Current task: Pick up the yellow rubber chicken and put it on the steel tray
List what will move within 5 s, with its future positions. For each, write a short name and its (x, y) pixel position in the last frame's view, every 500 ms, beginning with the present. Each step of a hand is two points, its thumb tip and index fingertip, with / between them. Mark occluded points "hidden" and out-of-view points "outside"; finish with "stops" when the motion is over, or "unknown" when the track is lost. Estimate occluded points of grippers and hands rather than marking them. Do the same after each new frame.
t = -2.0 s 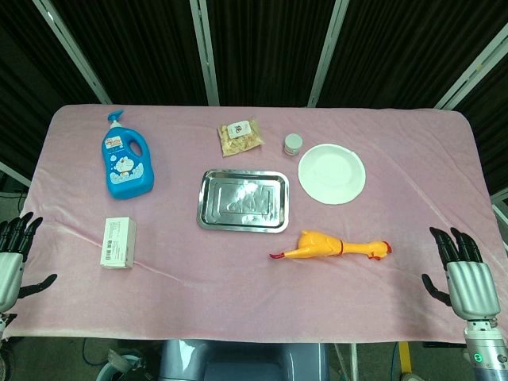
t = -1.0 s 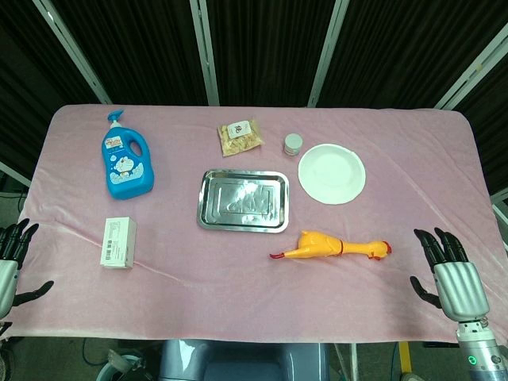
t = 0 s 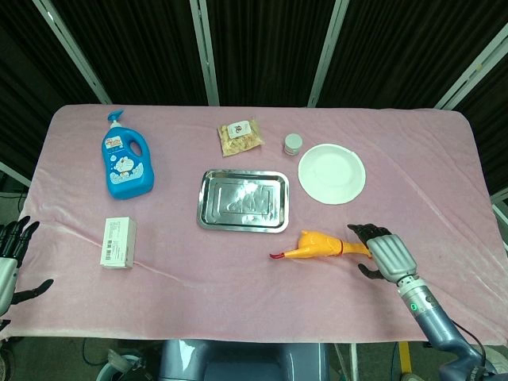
yellow rubber chicken: (329, 248) (329, 248) (328, 248) (324, 247) (319, 251) (296, 248) (269, 259) (260, 264) (253, 264) (252, 262) (253, 258)
left robot hand: (52, 280)/(38, 222) (52, 281)/(39, 223) (56, 282)/(43, 224) (72, 277)/(65, 219) (99, 272)/(100, 215) (145, 270)/(156, 214) (197, 270)/(214, 218) (217, 278)/(235, 228) (226, 273)/(240, 242) (228, 270)/(240, 242) (229, 271)/(240, 227)
right robot hand: (360, 265)/(348, 225) (358, 259)/(349, 230) (355, 258)/(351, 241) (350, 260)/(350, 246) (344, 264)/(346, 252) (326, 263)/(328, 251) (302, 271)/(303, 258) (291, 276)/(292, 263) (285, 277)/(285, 264) (283, 277)/(284, 264) (284, 273)/(285, 260)

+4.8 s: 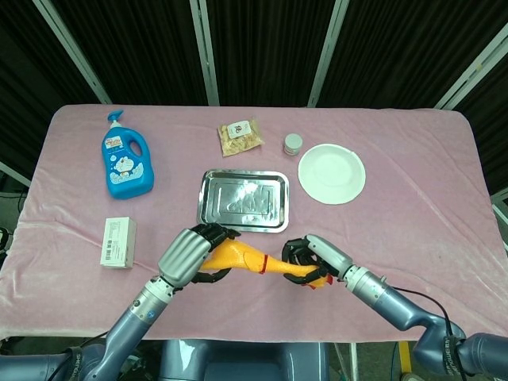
yellow rubber chicken: (252, 260) (253, 256) (252, 260) (254, 264) (260, 258) (275, 231) (270, 206) (251, 203) (245, 204) (249, 206) (248, 208)
left robot hand: (230, 268)/(240, 234) (228, 275)/(238, 217) (228, 268)/(239, 238) (229, 271)/(242, 240) (225, 274)/(234, 221) (207, 276)/(212, 214) (179, 277)/(179, 215) (152, 274)/(146, 212) (144, 271)/(134, 208) (144, 269)/(134, 206) (107, 255)/(89, 194)
right robot hand: (284, 275)/(285, 261) (285, 271)/(286, 258) (283, 275)/(284, 261) (285, 279)/(286, 265) (291, 273)/(293, 261) (304, 249)/(307, 236) (297, 224)/(301, 212) (275, 217)/(279, 206) (268, 218)/(271, 206) (271, 225)/(271, 178) (310, 198)/(309, 153)

